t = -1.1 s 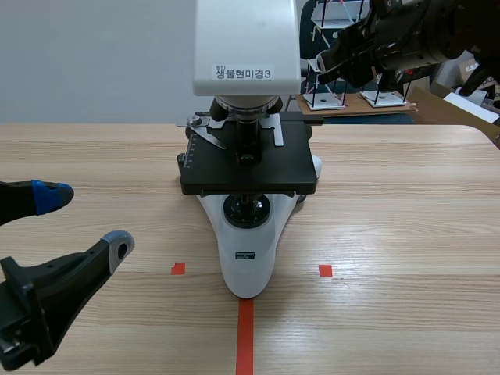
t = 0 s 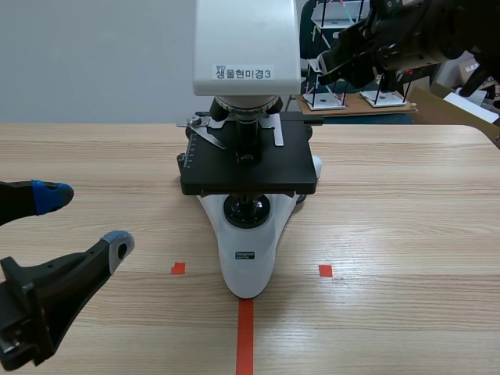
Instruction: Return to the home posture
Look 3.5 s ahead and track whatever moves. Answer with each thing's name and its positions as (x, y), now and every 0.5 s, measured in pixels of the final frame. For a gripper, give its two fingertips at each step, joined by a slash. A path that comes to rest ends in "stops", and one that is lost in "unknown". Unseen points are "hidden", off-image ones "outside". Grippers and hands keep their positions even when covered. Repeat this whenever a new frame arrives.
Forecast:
robot's right gripper: (325, 62)/(325, 62) (365, 86)/(378, 79) (340, 179)/(405, 133) (337, 235)/(404, 176) (337, 234)/(404, 176) (339, 233)/(406, 175) stops

